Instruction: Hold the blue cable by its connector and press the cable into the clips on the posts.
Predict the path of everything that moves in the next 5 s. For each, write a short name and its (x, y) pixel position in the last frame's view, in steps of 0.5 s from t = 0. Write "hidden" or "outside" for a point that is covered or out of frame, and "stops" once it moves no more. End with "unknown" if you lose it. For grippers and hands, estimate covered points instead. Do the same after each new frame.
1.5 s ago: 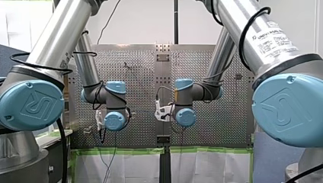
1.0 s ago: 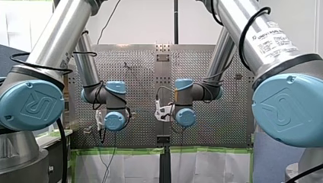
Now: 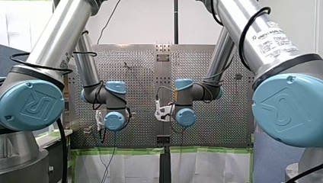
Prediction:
blue cable: (115, 142) (115, 142) (115, 142) (116, 142) (116, 142) (115, 142) (112, 146) (111, 148) (111, 148) (111, 147) (110, 141)
robot's left gripper: (127, 111) (127, 111) (127, 111) (127, 111) (127, 111) (127, 111) (124, 120) (123, 124) (123, 124) (123, 124) (121, 115)
robot's right gripper: (172, 109) (172, 109) (172, 109) (172, 109) (172, 109) (172, 109) (174, 116) (175, 121) (175, 121) (176, 119) (175, 107)

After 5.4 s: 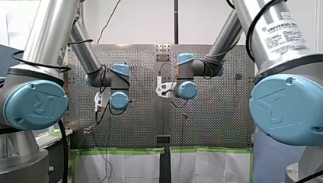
blue cable: (111, 133) (108, 128) (107, 124) (106, 122) (105, 119) stops
robot's left gripper: (123, 100) (121, 87) (118, 75) (119, 65) (118, 64) (119, 64) (118, 63) (120, 64) (118, 64) stops
robot's right gripper: (171, 90) (168, 91) (163, 87) (156, 74) (153, 62) (154, 60) (152, 61) (152, 59) (150, 63) (150, 62) (151, 66)

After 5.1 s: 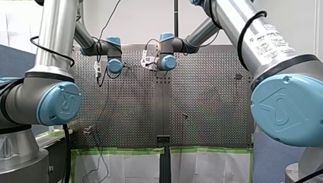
robot's left gripper: (117, 66) (117, 68) (116, 68) (116, 68) (114, 75) (115, 72) (118, 63) (121, 65) (122, 65) (126, 63) (135, 64)
robot's right gripper: (152, 66) (155, 66) (155, 66) (156, 66) (156, 67) (156, 67) (155, 68) (156, 68) (156, 68) (159, 69) (161, 69)

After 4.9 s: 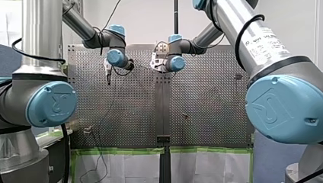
blue cable: (106, 115) (107, 115) (106, 115) (106, 115) (106, 115) (106, 115) (107, 114) (108, 113) (108, 111) (111, 111) (117, 110)
robot's left gripper: (132, 65) (137, 61) (132, 65) (135, 63) (135, 63) (133, 62) (134, 63) (138, 74) (143, 81) (146, 92) (150, 103)
robot's right gripper: (161, 69) (161, 69) (160, 69) (160, 69) (161, 69) (161, 69) (162, 71) (168, 83) (171, 93) (177, 104) (180, 108)

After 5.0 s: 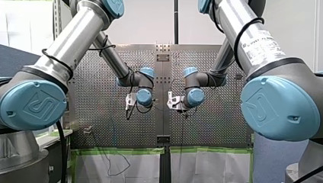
blue cable: (117, 110) (116, 109) (115, 109) (122, 109) (121, 109) (122, 109) stops
robot's left gripper: (150, 103) (155, 108) (162, 108) (165, 115) (174, 116) (175, 113) (179, 120) (182, 113) (181, 119) stops
robot's right gripper: (180, 108) (186, 114) (193, 115) (199, 119) (201, 117) (206, 118) (208, 116) (209, 114) stops

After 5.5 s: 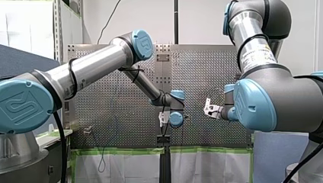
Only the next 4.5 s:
robot's left gripper: (181, 115) (179, 113) (178, 110) (175, 112) (176, 113) (176, 117) (184, 115) (188, 117) (188, 114) (186, 118)

